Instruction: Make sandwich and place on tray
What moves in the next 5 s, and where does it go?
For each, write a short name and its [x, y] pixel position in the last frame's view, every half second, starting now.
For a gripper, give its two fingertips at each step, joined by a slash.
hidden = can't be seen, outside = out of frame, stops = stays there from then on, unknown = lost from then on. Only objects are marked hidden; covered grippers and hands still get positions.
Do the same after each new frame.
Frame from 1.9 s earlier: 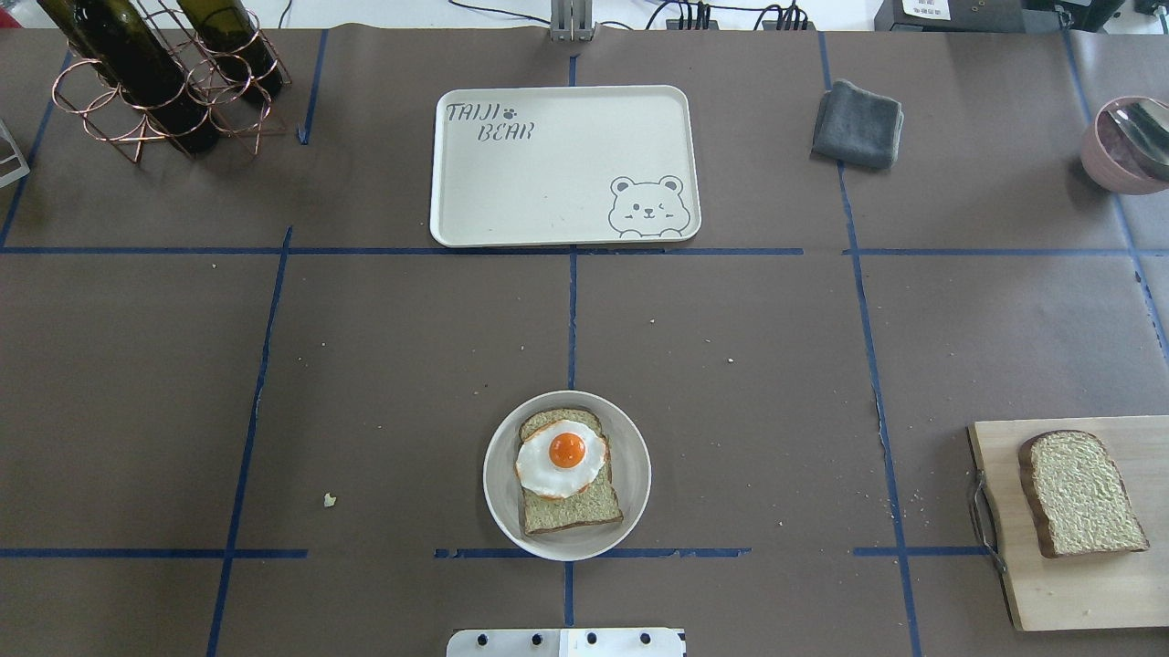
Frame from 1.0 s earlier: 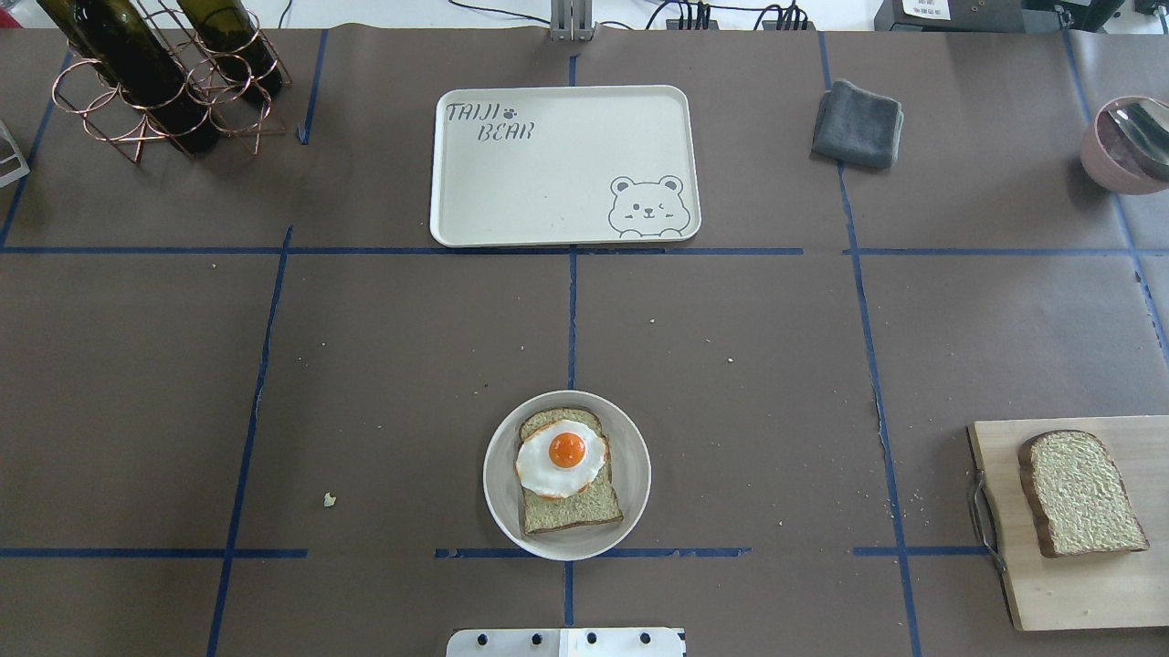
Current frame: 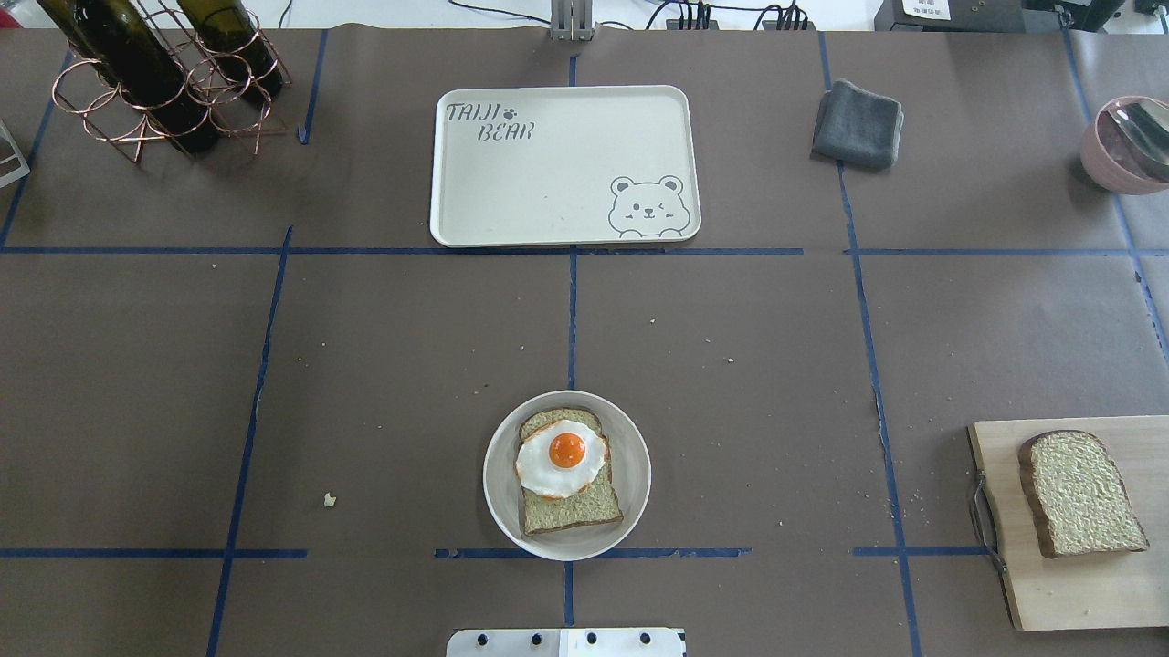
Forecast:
large bread slice: [1081, 493] [1081, 493] [1081, 493] [1081, 493] [1081, 493] [1081, 493] [1081, 493] [1073, 496] [1057, 495] [998, 445] [865, 388]
robot's right gripper: outside [1167, 437]/outside [1134, 461]/outside [1113, 465]/[1152, 458] [1093, 466]/[1126, 460] [1088, 470]/[1118, 465] [1086, 468]/[1108, 464] [1090, 464]/[1094, 463] [1078, 460]/[1081, 459] [1036, 417]/[1037, 416] [905, 352]/[906, 352]

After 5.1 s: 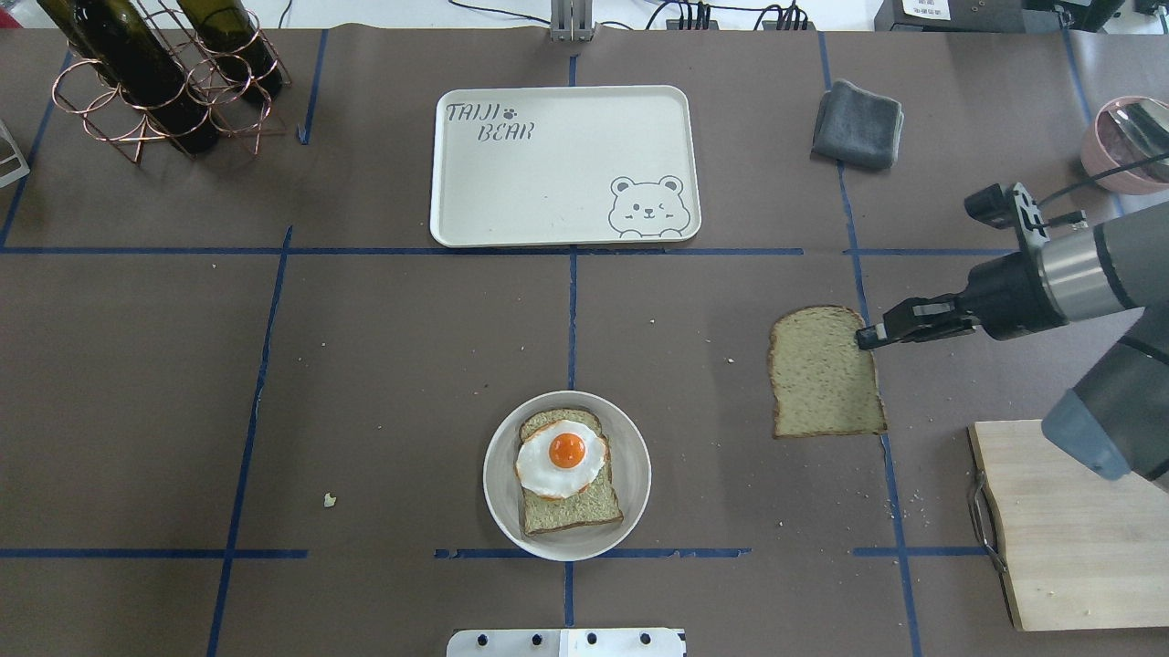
large bread slice: [824, 372] [653, 389] [586, 437] [574, 471] [578, 470] stops
robot's left gripper: outside outside outside outside outside outside outside outside outside [125, 234]/[173, 259] [333, 348]/[397, 353]
robot's right gripper: [853, 341]/[855, 341] [681, 349]/[683, 349] [606, 423]/[608, 423] [608, 441]/[610, 441] [605, 430]/[615, 430] [632, 345]/[683, 349] [743, 249]/[809, 247] [957, 225]/[1018, 206] outside outside outside

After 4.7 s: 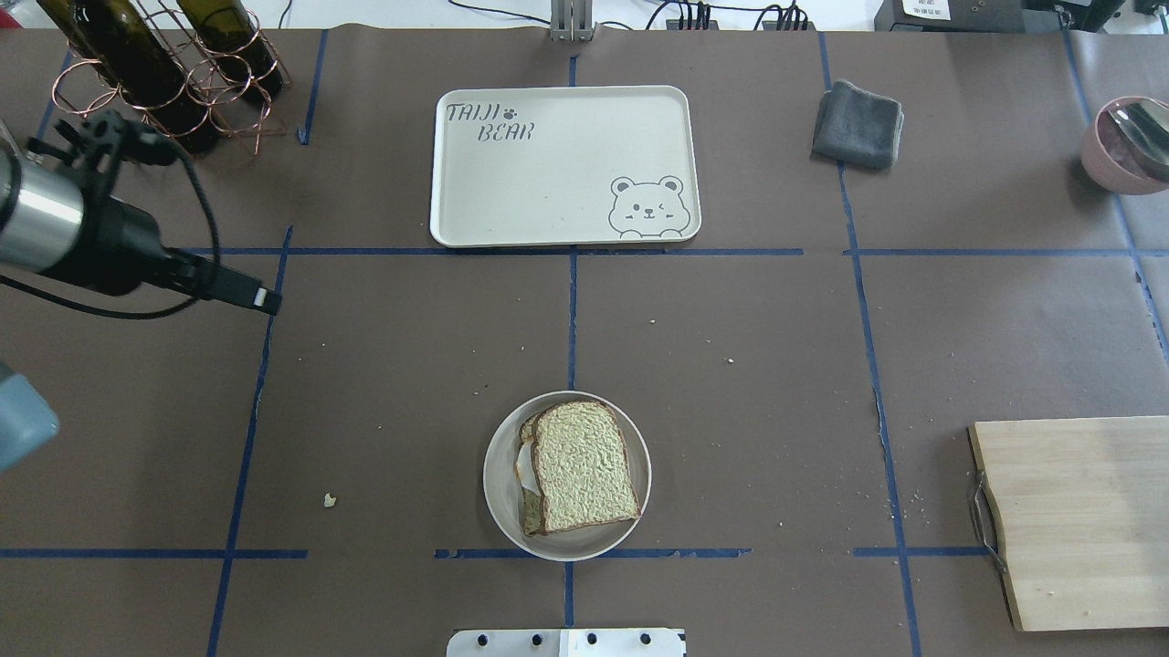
large bread slice: [583, 467] [583, 467] [583, 467] [583, 467] [584, 466] [592, 460] [599, 406] [599, 270] [598, 156] [589, 131] [581, 131]
round white plate: [566, 474] [566, 474] [566, 474] [566, 474] [567, 474] [574, 470] [579, 418] [576, 280] [572, 160] [563, 133] [557, 135]
bread slice: [568, 473] [568, 473] [568, 473] [568, 473] [569, 472] [574, 468] [578, 416] [575, 276] [573, 158] [565, 133] [559, 134]
fried egg: [561, 458] [561, 458] [561, 458] [561, 458] [561, 458] [567, 453] [571, 401] [570, 262] [569, 145] [561, 120] [554, 122]
robot's left gripper: [225, 290]/[281, 305] [398, 383]/[460, 381] [464, 420]/[494, 415] [478, 452]/[504, 449] [487, 468]/[504, 466] [494, 469]/[497, 468] [501, 429]/[504, 429] [494, 269]/[498, 269] [502, 140]/[505, 140] [494, 127]/[497, 126] [480, 117]/[508, 115]

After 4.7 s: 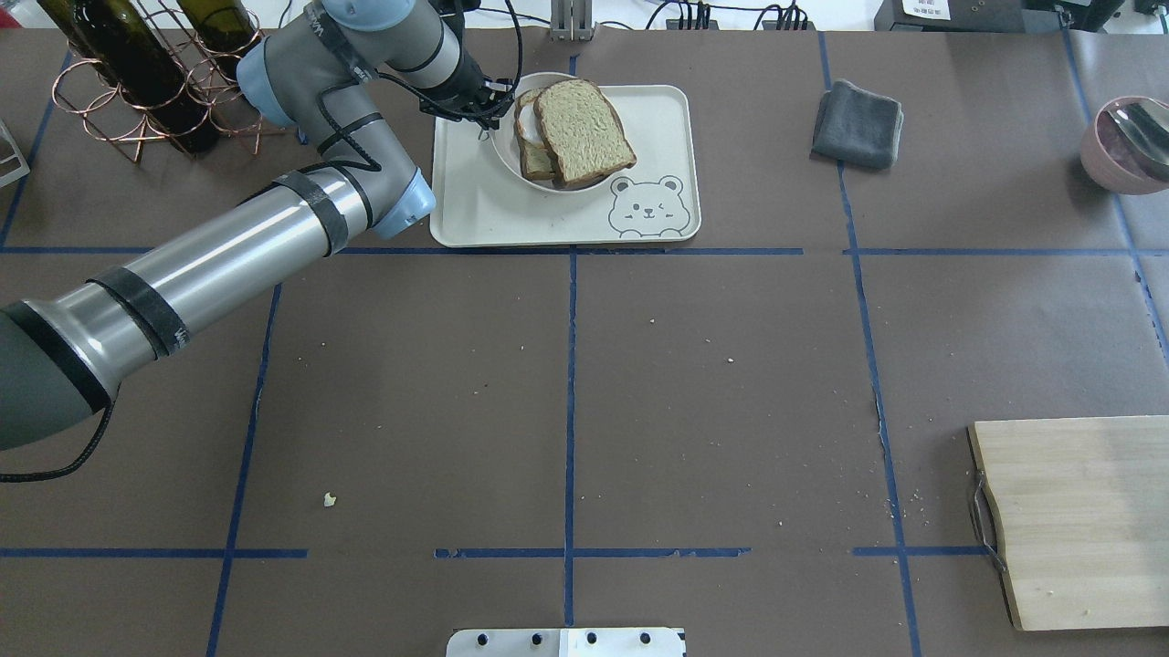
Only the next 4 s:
robot's left gripper: [490, 125]/[497, 125] [456, 109]/[511, 108] [353, 148]/[420, 158] [125, 131]/[200, 164] outside outside outside outside outside

